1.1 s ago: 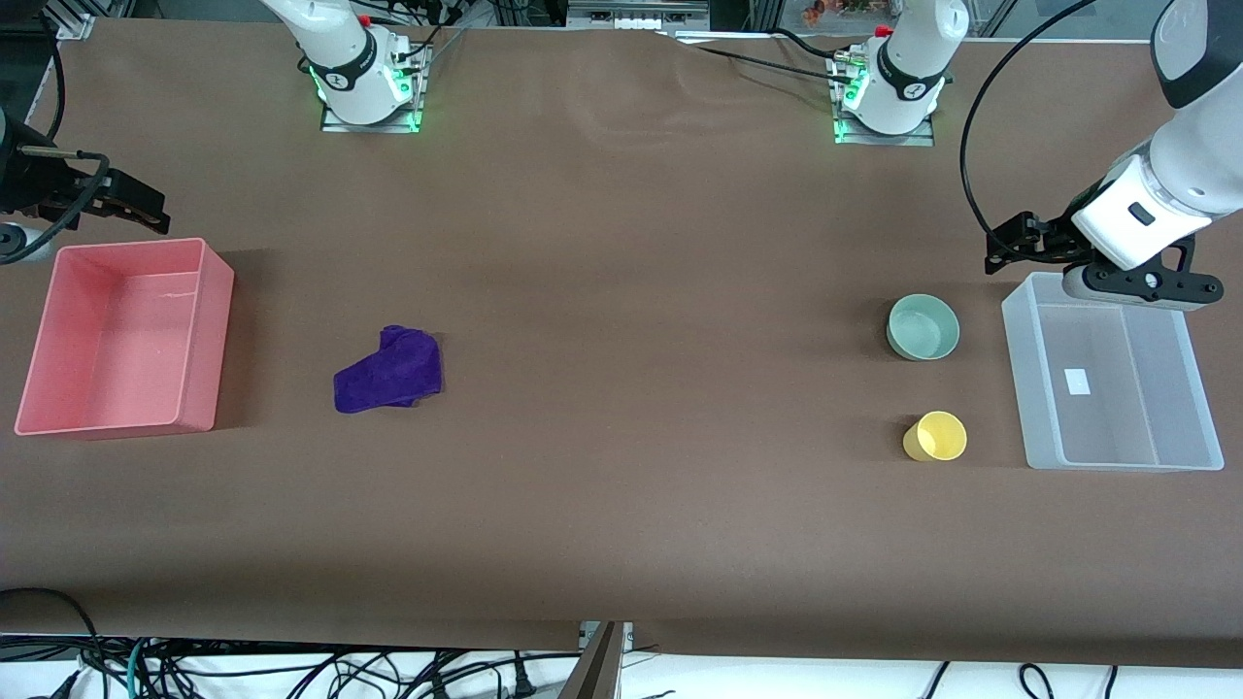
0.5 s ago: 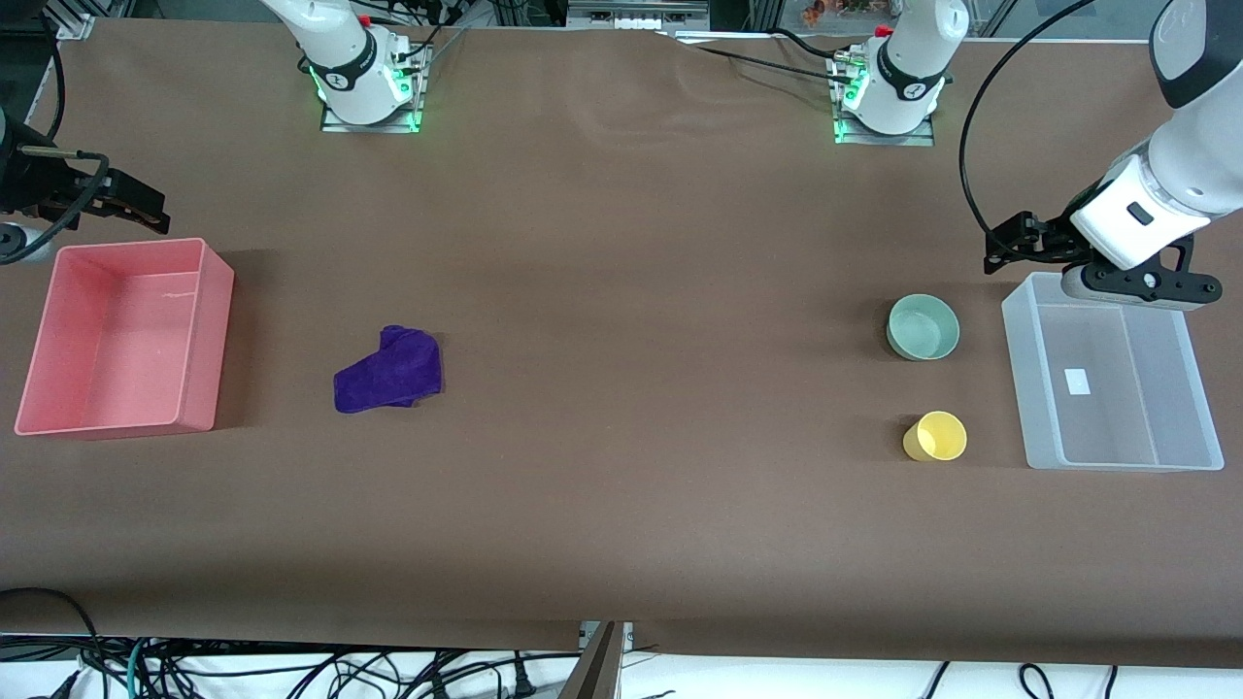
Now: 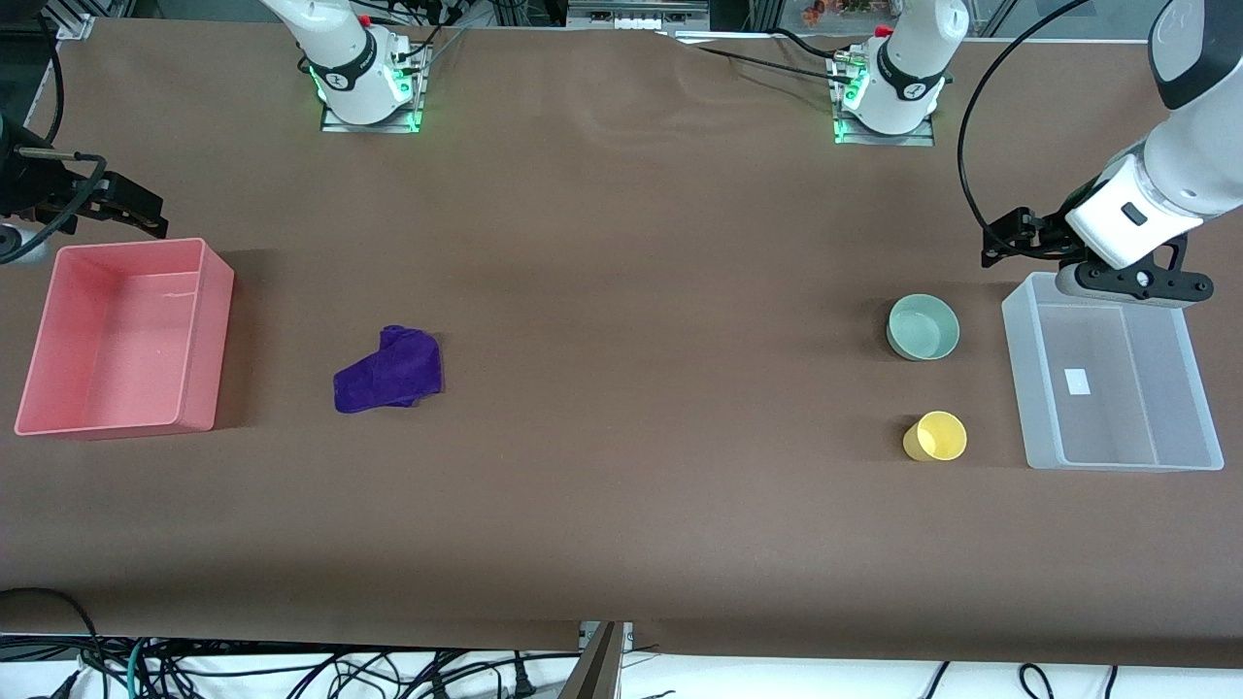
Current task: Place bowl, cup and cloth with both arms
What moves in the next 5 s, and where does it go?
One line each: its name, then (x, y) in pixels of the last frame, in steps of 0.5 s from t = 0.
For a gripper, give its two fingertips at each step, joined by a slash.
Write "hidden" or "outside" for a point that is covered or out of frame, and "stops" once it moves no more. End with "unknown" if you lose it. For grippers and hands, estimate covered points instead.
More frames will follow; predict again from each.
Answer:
green bowl: (923, 326) (923, 326) (923, 326) (923, 326) (923, 326) (923, 326) (947, 318) (975, 309) (1052, 321) (1104, 352) (1099, 370)
purple cloth: (390, 371) (390, 371) (390, 371) (390, 371) (390, 371) (390, 371) (390, 371) (390, 371) (387, 374) (321, 365) (183, 328)
robot's left gripper: (986, 260)/(1056, 270) (983, 260)/(1052, 269) (983, 255)/(1051, 264) (985, 249)/(1050, 272) (962, 309)/(1011, 345) (915, 331)/(949, 365) (925, 348)/(934, 360) (968, 343)/(969, 344) (1094, 346)/(1095, 348) (1130, 385)/(1131, 387) (1111, 396)/(1127, 412)
robot's right gripper: (76, 226)/(160, 230) (75, 228)/(159, 232) (75, 228)/(159, 232) (75, 229)/(158, 232) (117, 262)/(194, 265) (263, 326)/(326, 323) (373, 351)/(425, 347) (385, 362)/(435, 355) (400, 365)/(419, 362) (346, 365)/(354, 363) (135, 298)/(144, 296)

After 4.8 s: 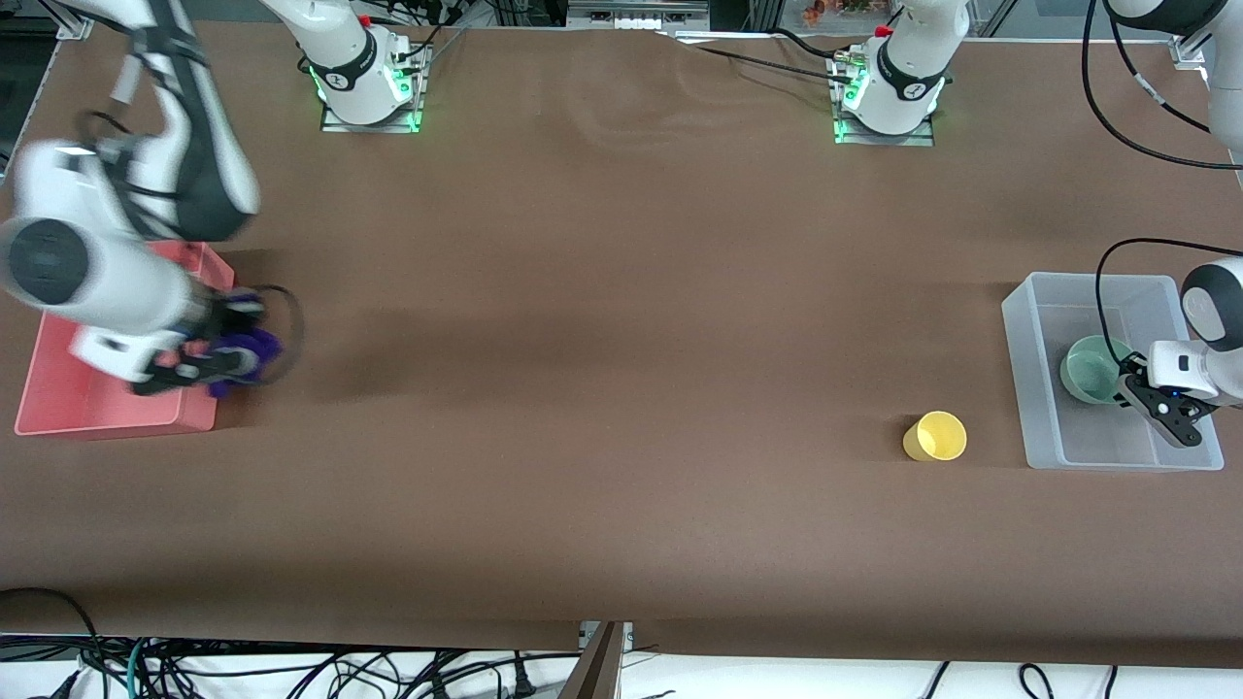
yellow cup: (936, 437) (936, 437) (936, 437) (936, 437) (945, 431) (1019, 391) (1108, 359) stops
purple cloth: (237, 349) (102, 295) (117, 307) (138, 322) (146, 330) stops
robot's left gripper: (1117, 398)/(1121, 402) (1116, 391)/(1152, 426) (1009, 411)/(1064, 441) (933, 437)/(974, 451) (951, 445)/(954, 446) (1026, 390)/(1028, 391) (1138, 368)/(1141, 369) (1131, 365)/(1134, 366) (1126, 358)/(1161, 377) (1064, 315)/(1127, 340) (1011, 286)/(1084, 302)
robot's right gripper: (231, 331)/(239, 329) (89, 282)/(97, 280) (137, 303)/(144, 301) (157, 319)/(163, 317) (154, 317)/(162, 314) (98, 332)/(142, 317) (78, 332)/(147, 315) (111, 283)/(190, 265) (31, 255)/(122, 243) (64, 220)/(147, 217) (72, 224)/(154, 222)

